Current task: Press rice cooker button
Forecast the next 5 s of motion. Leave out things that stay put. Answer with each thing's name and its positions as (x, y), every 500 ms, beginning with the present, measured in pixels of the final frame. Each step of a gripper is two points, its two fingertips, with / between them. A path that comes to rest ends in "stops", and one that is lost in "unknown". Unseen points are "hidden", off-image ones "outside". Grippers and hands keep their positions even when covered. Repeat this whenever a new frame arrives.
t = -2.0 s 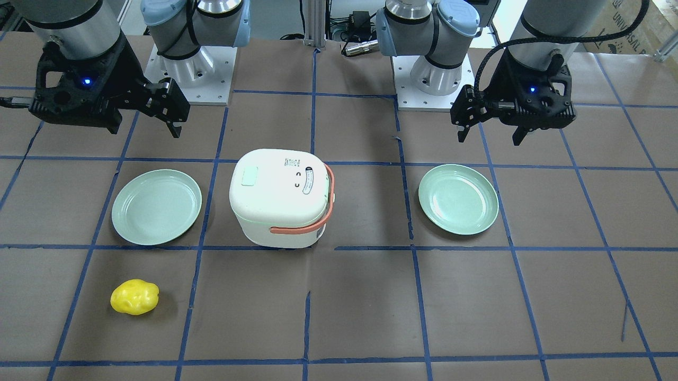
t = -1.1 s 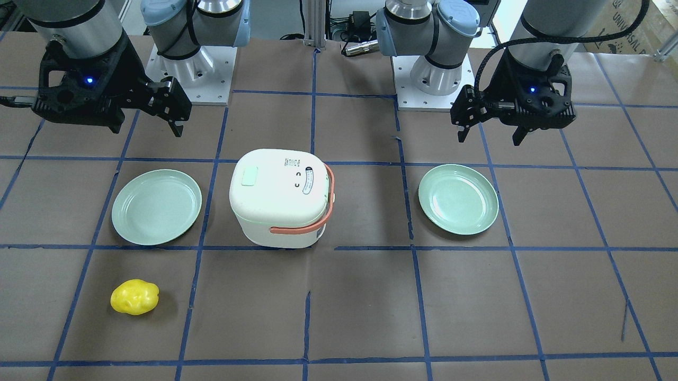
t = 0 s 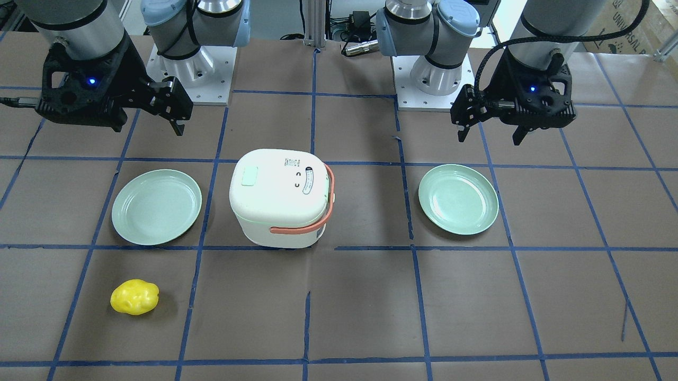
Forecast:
robot's right gripper: (191, 125)/(137, 120) (191, 125)/(138, 120) (195, 128)/(162, 125) (216, 133)/(216, 133) (242, 150)/(242, 150) (252, 159)/(251, 158) (254, 162)/(254, 162) (254, 168)/(254, 168) stops

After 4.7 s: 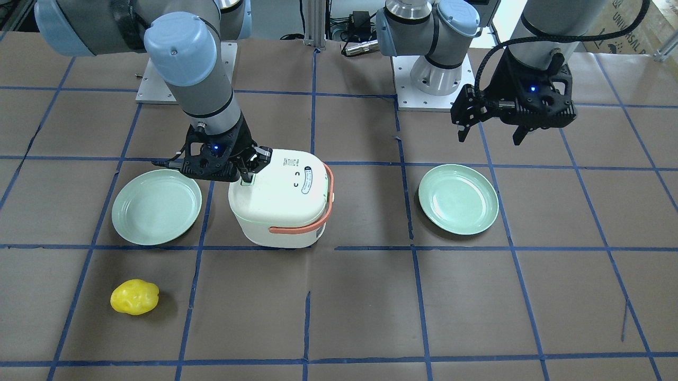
white rice cooker lid: (279, 185) (279, 184) (279, 182) (289, 175) (312, 163) (318, 160) stops
robot's right gripper: (255, 172)/(255, 172) (256, 172)/(255, 172) (255, 171)/(254, 171) (249, 162)/(249, 162) (218, 145)/(217, 145) (173, 121)/(161, 119) (175, 106)/(131, 101) (187, 109)/(134, 104) (185, 110)/(132, 104) (182, 113)/(130, 105) (181, 115)/(130, 106)

